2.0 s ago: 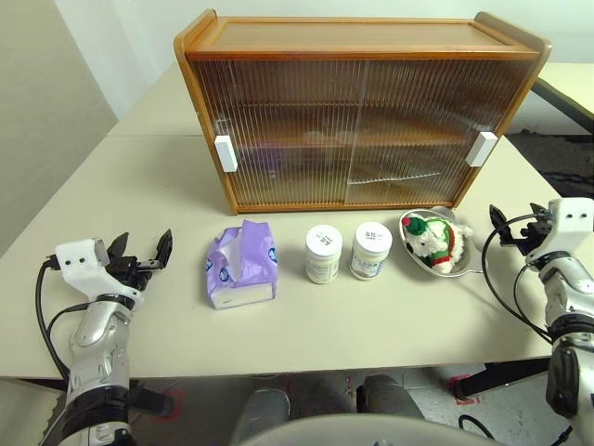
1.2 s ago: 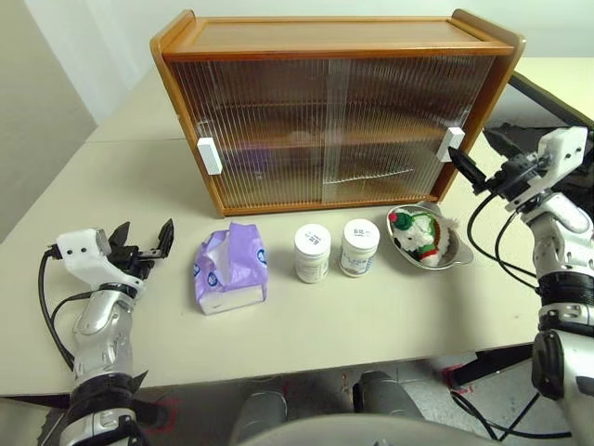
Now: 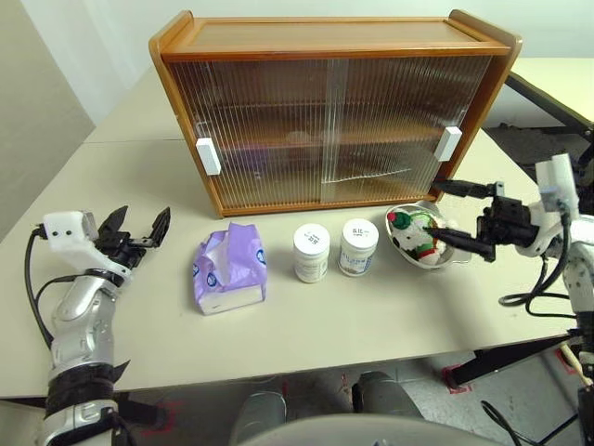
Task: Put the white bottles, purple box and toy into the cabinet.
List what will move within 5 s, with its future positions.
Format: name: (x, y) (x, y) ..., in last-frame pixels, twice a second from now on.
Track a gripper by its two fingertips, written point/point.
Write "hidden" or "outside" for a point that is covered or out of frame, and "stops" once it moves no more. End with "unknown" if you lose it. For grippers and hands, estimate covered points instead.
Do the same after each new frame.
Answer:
ribbed glass sliding door with white handle: (267, 130) (275, 129) (275, 129) (275, 129) (275, 129) (276, 129) (303, 128) (335, 127) (362, 126) (378, 125) (378, 125)
left gripper: (127, 205)/(169, 207) (132, 205)/(170, 216) (170, 172)/(205, 187) (185, 161)/(208, 171) (194, 152)/(198, 154) (207, 148)/(210, 151) (234, 148)/(237, 151) (264, 142)/(267, 145) (290, 139)/(293, 142) (304, 139)/(306, 142) (291, 135)/(296, 141)
right gripper: (423, 230)/(432, 184) (409, 236)/(412, 188) (402, 227)/(410, 183) (403, 226)/(412, 181) (405, 224)/(414, 179) (406, 227)/(415, 183) (401, 224)/(414, 181) (402, 225)/(415, 182) (404, 227)/(415, 183) (404, 227)/(416, 184) (396, 222)/(411, 180)

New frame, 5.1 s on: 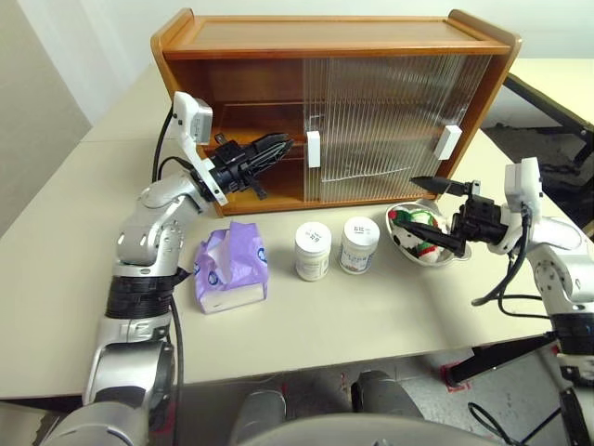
purple tissue pack: (232, 268) (232, 268) (232, 268) (232, 268) (233, 264) (235, 256) (237, 248) (242, 205) (240, 167) (238, 136) (241, 111)
left gripper: (289, 135)/(293, 140) (220, 160)/(235, 199) (213, 200)/(216, 244) (218, 239)/(207, 288) (227, 258)/(216, 301) (229, 259)/(226, 287) (230, 260)/(235, 272) (233, 221)/(239, 233) (231, 184)/(236, 196) (229, 154)/(235, 166) (234, 128)/(240, 139)
right gripper: (394, 221)/(410, 179) (396, 224)/(406, 181) (395, 223)/(404, 181) (395, 223)/(404, 180) (395, 223)/(403, 181) (393, 222)/(402, 180) (392, 221)/(401, 179) (389, 221)/(399, 179) (386, 220)/(397, 179) stops

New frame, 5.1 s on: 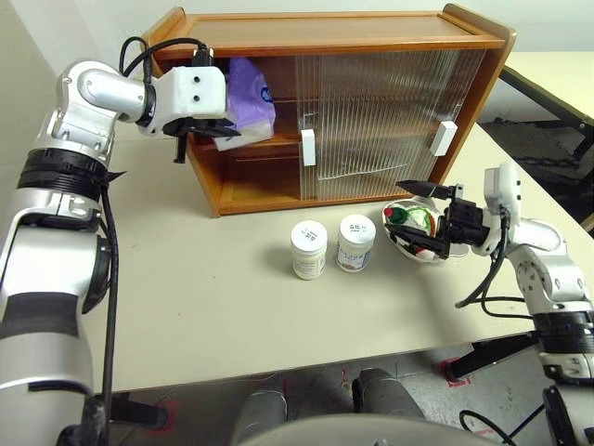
purple tissue pack: (241, 106) (239, 112) (244, 114) (253, 116) (256, 116) (257, 117) (257, 116) (258, 113) (258, 111) (259, 110) (262, 109)
left gripper: (235, 123)/(241, 134) (238, 104)/(240, 149) (249, 108)/(256, 158) (262, 118)/(277, 165) (257, 125)/(270, 148) (246, 131)/(249, 134) (249, 139)/(252, 141) (253, 132)/(256, 134) (258, 126)/(261, 128) (252, 120)/(255, 122) (237, 115)/(240, 117)

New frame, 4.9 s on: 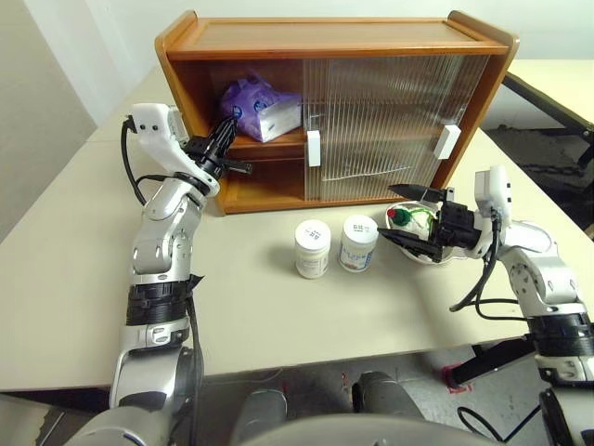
left gripper: (233, 116)/(237, 118) (251, 111)/(255, 112) (278, 108)/(282, 110) (280, 118)/(284, 120) (286, 125)/(295, 132) (260, 152)/(287, 180) (272, 193)/(291, 225) (284, 233)/(294, 269) (299, 236)/(310, 273) (305, 236)/(317, 272) (309, 240)/(320, 272)
right gripper: (377, 230)/(388, 188) (378, 230)/(390, 189) (379, 232)/(390, 190) (378, 232)/(389, 189) (377, 231)/(388, 188) (378, 228)/(389, 185) (391, 222)/(402, 181) (403, 217)/(414, 177) stops

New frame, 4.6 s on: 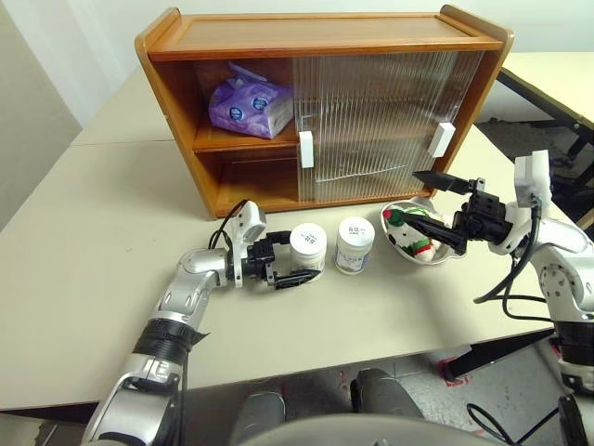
white bottle: (308, 253) (308, 252) (307, 252) (282, 214) (262, 182) (258, 178) (254, 174) (258, 171) (265, 170) (268, 170) (270, 170)
left gripper: (308, 236)/(321, 271) (309, 241)/(320, 272) (309, 245)/(318, 273) (281, 211)/(298, 230) (258, 181)/(281, 191) (251, 179)/(275, 186) (245, 177)/(270, 181) (248, 173)/(273, 177) (254, 171)/(279, 175) (252, 171)/(284, 174) (247, 171)/(287, 173)
right gripper: (400, 214)/(412, 173) (400, 214)/(412, 173) (400, 215)/(412, 173) (395, 219)/(407, 177) (392, 222)/(404, 180) (391, 221)/(404, 179) stops

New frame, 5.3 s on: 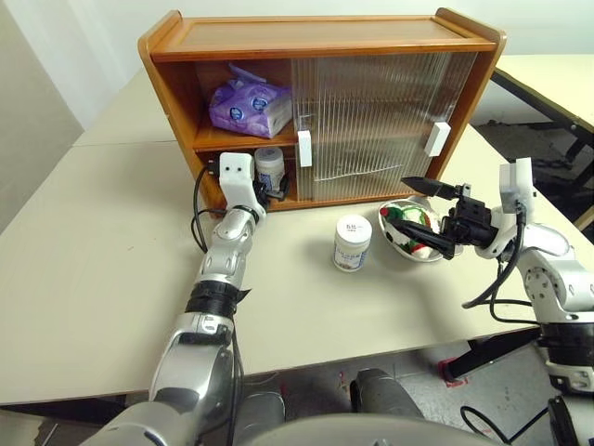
white bottle: (271, 170) (271, 170) (271, 170) (271, 170) (271, 170) (274, 170) (280, 169) (285, 168) stops
left gripper: (246, 172)/(287, 174) (234, 180)/(268, 182) (246, 176)/(250, 176) (241, 172)/(245, 172) (250, 172)/(254, 172) (255, 172)/(258, 172) (260, 173)/(264, 173) (265, 174)/(269, 174) (267, 174)/(271, 174) (268, 173)/(272, 173) (266, 183)/(270, 184)

